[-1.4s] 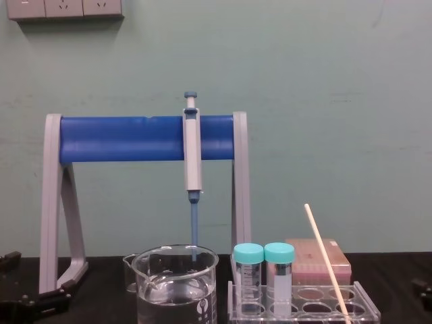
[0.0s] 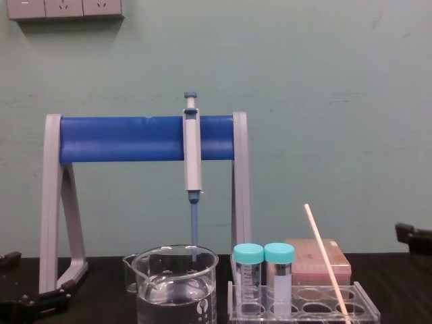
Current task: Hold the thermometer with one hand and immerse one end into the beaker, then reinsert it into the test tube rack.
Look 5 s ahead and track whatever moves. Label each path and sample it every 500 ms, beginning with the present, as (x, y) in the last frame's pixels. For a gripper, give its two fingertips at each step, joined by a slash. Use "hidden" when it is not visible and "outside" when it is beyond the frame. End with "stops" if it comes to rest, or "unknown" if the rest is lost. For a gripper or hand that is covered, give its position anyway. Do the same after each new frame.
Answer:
thin white rod thermometer: (335, 287) (335, 287) (335, 287) (335, 287) (335, 287) (335, 287) (335, 287) (335, 287) (340, 287) (345, 286) (343, 280)
right gripper: (412, 244)/(398, 232) (353, 227)/(357, 223) (324, 226)/(336, 225) (313, 235)/(327, 234) (302, 244)/(319, 243) (301, 242)/(322, 241) (298, 244)/(323, 242) (303, 244)/(321, 242) (314, 243)/(320, 240) (322, 240)/(323, 238) (321, 233)/(323, 231)

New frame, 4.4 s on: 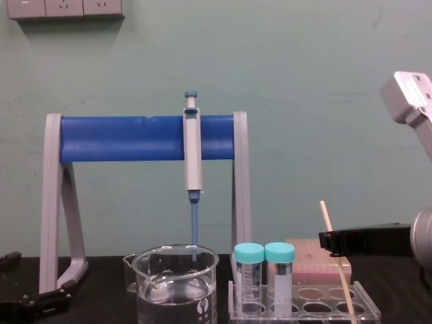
thin white rod thermometer: (345, 287) (343, 282) (344, 271) (347, 255) (347, 211) (322, 146) (248, 112) (177, 147) (166, 188) (166, 203) (167, 214)
right gripper: (323, 241)/(323, 239) (321, 236)/(321, 234) (325, 223)/(327, 222) (329, 206)/(332, 205) (330, 162)/(334, 161) (309, 99)/(313, 98) (236, 63)/(240, 62) (163, 100)/(166, 99) (150, 143)/(155, 141) (149, 159)/(154, 156) (150, 170)/(154, 167)

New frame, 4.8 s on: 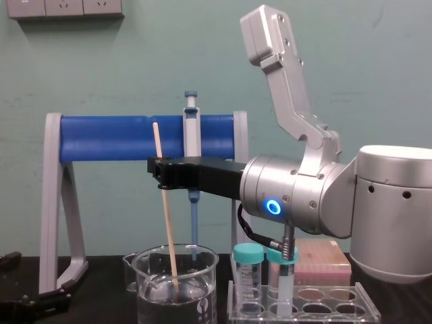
thin white rod thermometer: (167, 210) (168, 221) stops
right gripper: (149, 166)/(154, 163) (151, 175)/(155, 171) stops

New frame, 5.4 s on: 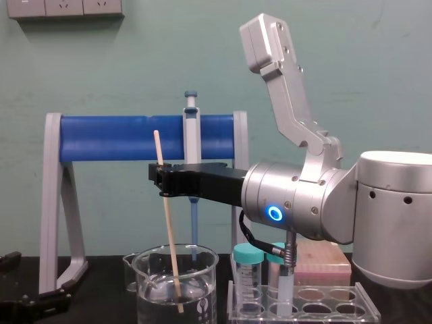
thin white rod thermometer: (168, 219) (168, 219) (169, 207) (171, 191) (200, 126) (250, 151) (301, 176) (341, 199) (343, 215) (339, 233) (334, 251)
right gripper: (151, 173)/(155, 170) (151, 173)/(155, 170) (152, 162)/(157, 159) (154, 148)/(159, 145) (185, 78)/(190, 76) (237, 102)/(241, 100) (288, 126)/(293, 124) (329, 148)/(334, 146) (329, 165)/(333, 163) (323, 184)/(328, 182) (316, 203)/(322, 200)

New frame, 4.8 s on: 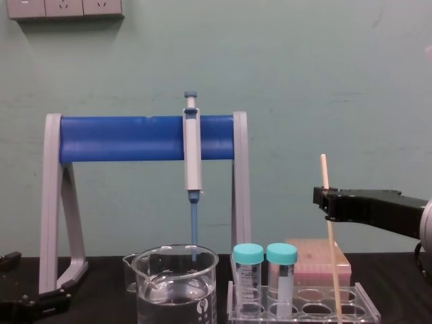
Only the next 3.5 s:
thin white rod thermometer: (332, 245) (336, 261) (335, 265) (335, 265) (330, 264) (333, 286) stops
right gripper: (315, 196)/(321, 194) (318, 213)/(324, 210) (316, 216)/(323, 213) (317, 216)/(323, 213) (309, 215)/(329, 212) (296, 216)/(339, 211) (300, 155)/(353, 153) (362, 155)/(389, 151)

